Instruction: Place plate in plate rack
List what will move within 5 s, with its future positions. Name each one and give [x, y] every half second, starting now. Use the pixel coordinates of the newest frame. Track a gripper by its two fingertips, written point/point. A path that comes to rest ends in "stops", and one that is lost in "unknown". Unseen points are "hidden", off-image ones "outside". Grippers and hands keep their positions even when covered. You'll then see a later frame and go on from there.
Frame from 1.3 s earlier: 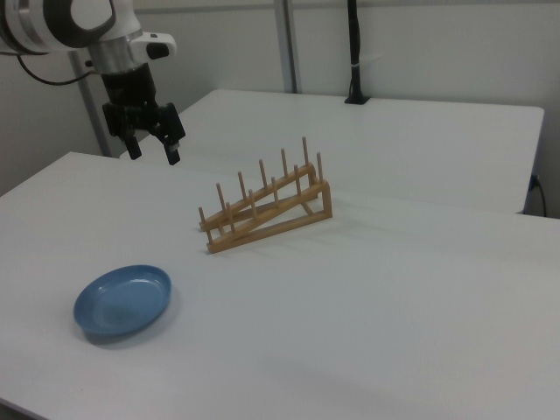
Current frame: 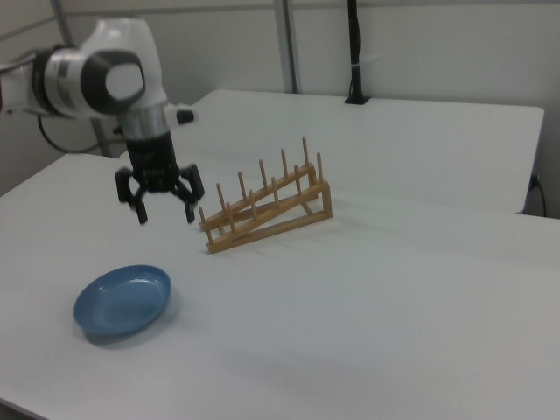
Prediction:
blue plate: [123, 300] [123, 300] [122, 300] [126, 278] [142, 220] [172, 179] [213, 160] [232, 149] [243, 146] [241, 165] [238, 185]
black robot gripper: [143, 222]/[191, 221] [150, 271]/[185, 269] [159, 298]/[177, 295] [166, 266]/[173, 265] [175, 202]/[180, 201] [198, 164]/[203, 161] [231, 149]/[235, 146] [244, 138]/[248, 134] [249, 132]/[255, 127] [243, 140]/[255, 131] [236, 147]/[255, 135]

